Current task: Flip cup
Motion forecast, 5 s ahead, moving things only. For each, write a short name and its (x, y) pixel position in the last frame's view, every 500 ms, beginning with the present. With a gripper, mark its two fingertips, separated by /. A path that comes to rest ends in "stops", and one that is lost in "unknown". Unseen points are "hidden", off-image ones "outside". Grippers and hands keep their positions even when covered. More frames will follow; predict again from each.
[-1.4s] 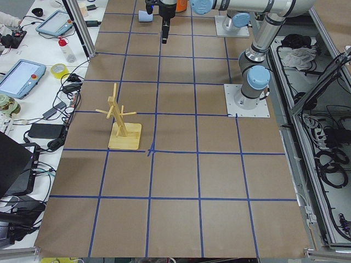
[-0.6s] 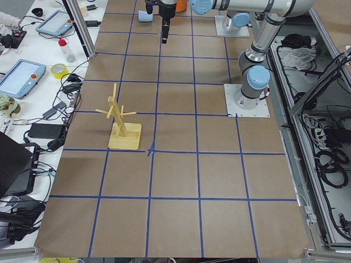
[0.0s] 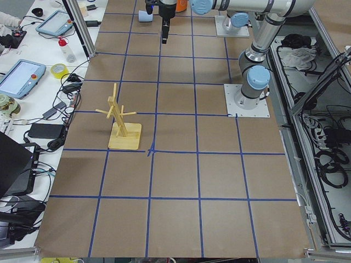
light blue cup: (145, 16) (145, 16) (145, 16) (145, 17) (146, 19) (146, 21) (146, 38) (147, 54) (148, 58) stops
robot's left gripper: (164, 44)/(164, 34) (164, 44)/(164, 34) (164, 44)/(164, 34) (164, 44)/(164, 33) (164, 44)/(164, 33) (164, 44)/(164, 33) (164, 44)/(164, 33) (164, 44)/(164, 33) (164, 44)/(164, 33) (164, 44)/(165, 33) (164, 38)/(165, 26)
robot's right gripper: outside outside (141, 17)/(141, 11) (140, 23)/(141, 17) (139, 22)/(139, 16) (144, 29)/(139, 23) (150, 45)/(140, 40) (152, 63)/(141, 60) (156, 64)/(144, 62) (159, 48)/(146, 46) (163, 16)/(150, 12)

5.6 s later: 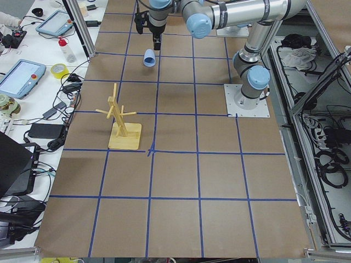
light blue cup: (149, 58) (149, 58) (149, 58) (149, 58) (149, 58) (149, 58) (148, 59) (145, 60) (141, 61) (137, 72) (132, 82)
robot's left gripper: (155, 50)/(154, 34) (148, 63)/(147, 47) (149, 63)/(149, 48) (151, 63)/(151, 50) (149, 61)/(147, 48) (148, 58)/(147, 49) (148, 56)/(147, 50) (147, 54)/(146, 53) (140, 55)/(140, 55) (137, 66)/(137, 65) (132, 77)/(132, 76)

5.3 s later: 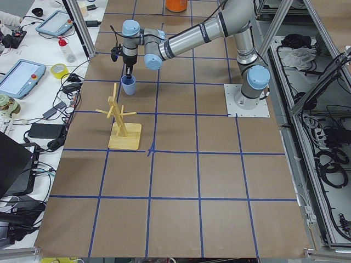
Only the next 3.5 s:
robot's left gripper: (129, 79)/(129, 78) (130, 81)/(130, 80) (132, 84)/(132, 83) (132, 84)/(134, 76) (145, 62)/(147, 52) (163, 37)/(165, 27) (167, 35)/(168, 24) (167, 35)/(168, 25)

